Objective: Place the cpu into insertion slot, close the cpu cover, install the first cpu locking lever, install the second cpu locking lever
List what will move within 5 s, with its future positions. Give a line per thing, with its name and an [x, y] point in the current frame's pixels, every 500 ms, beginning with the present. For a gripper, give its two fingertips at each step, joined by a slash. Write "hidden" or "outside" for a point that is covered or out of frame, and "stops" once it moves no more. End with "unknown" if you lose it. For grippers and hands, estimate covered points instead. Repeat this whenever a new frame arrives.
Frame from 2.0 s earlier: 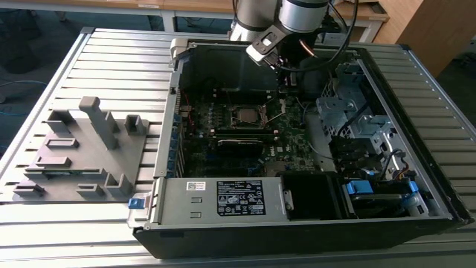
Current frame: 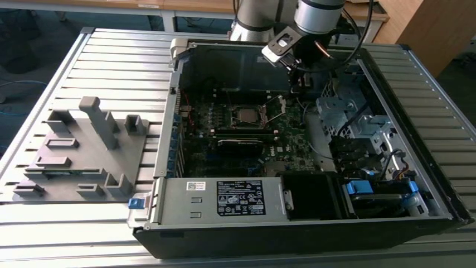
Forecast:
metal CPU socket cover: [274, 109] [274, 109] [274, 109] [274, 109] [274, 109] [274, 109] [273, 108] [271, 107] [269, 106] [267, 105] [264, 105]
gripper: [292, 97]/[292, 97] [291, 99]/[291, 99] [291, 100]/[291, 100] [291, 102]/[291, 101] [291, 102]/[291, 102] [290, 102]/[290, 102] [288, 102]/[288, 102] [285, 102]/[284, 102] [281, 102]/[281, 102] [277, 102]/[277, 102] [273, 102]/[273, 102]

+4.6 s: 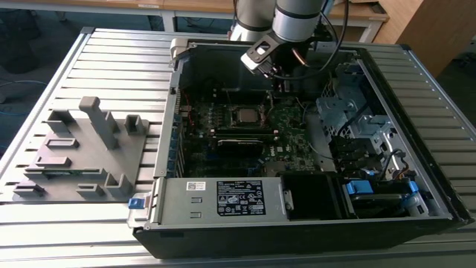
metal CPU socket cover: [266, 105] [264, 105] [262, 104] [254, 110] [248, 115] stops
gripper: [276, 102]/[276, 102] [273, 102]/[273, 102] [270, 102]/[270, 102] [268, 103]/[268, 103] [268, 103]/[268, 103] [266, 103]/[266, 103] [265, 103]/[265, 103] [264, 103]/[264, 103] [262, 103]/[262, 103] stops

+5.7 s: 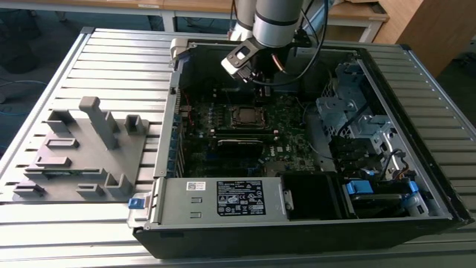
CPU locking lever: [258, 99] [257, 99] [257, 100] [256, 100] [255, 101] [254, 102] [253, 104] [252, 105] stops
gripper: [259, 105]/[259, 105] [258, 106]/[258, 106] [257, 106]/[256, 106] [256, 107]/[256, 107] [256, 108]/[256, 108] [256, 110]/[256, 109] [253, 110]/[253, 110] [250, 111]/[250, 111] [248, 111]/[248, 111] stops

